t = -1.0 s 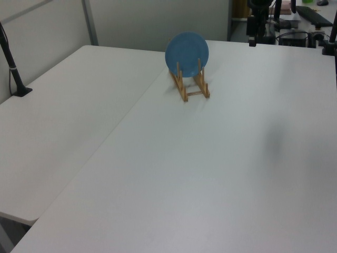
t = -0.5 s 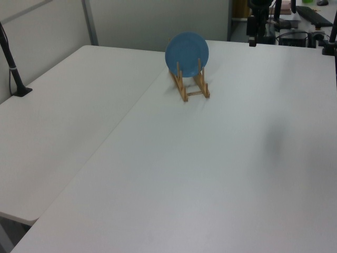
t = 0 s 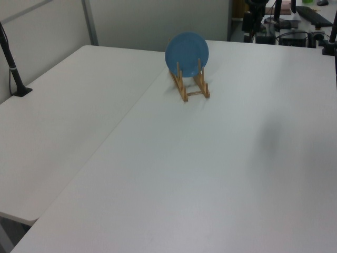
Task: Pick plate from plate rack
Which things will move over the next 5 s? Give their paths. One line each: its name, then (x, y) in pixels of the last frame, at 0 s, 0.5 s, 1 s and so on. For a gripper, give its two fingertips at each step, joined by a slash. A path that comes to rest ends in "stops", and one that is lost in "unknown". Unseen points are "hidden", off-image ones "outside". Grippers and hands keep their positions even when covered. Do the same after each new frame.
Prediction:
blue plate: (187, 55) (187, 55) (187, 55) (187, 55) (187, 55) (187, 55) (187, 54) (186, 50) (185, 43) (183, 34) (180, 42)
gripper: (255, 32)/(247, 42) (234, 27)/(223, 35) (221, 21)/(209, 30) (212, 27)/(202, 36) (208, 35)/(202, 41) (206, 37)/(203, 40) (205, 39)/(203, 41) (204, 38)/(203, 39) (204, 27)/(204, 27) (203, 20)/(202, 21) (198, 33)/(198, 33)

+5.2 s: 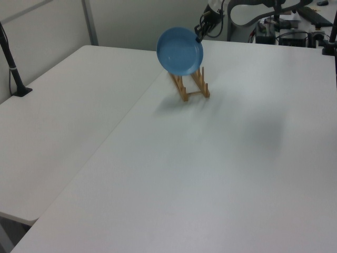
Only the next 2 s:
blue plate: (180, 51) (202, 86) (238, 108) (255, 123) (253, 129)
gripper: (199, 41)/(198, 42) (210, 71)/(210, 71) (239, 90)/(239, 90) (245, 107)/(246, 107) (240, 112)/(242, 114)

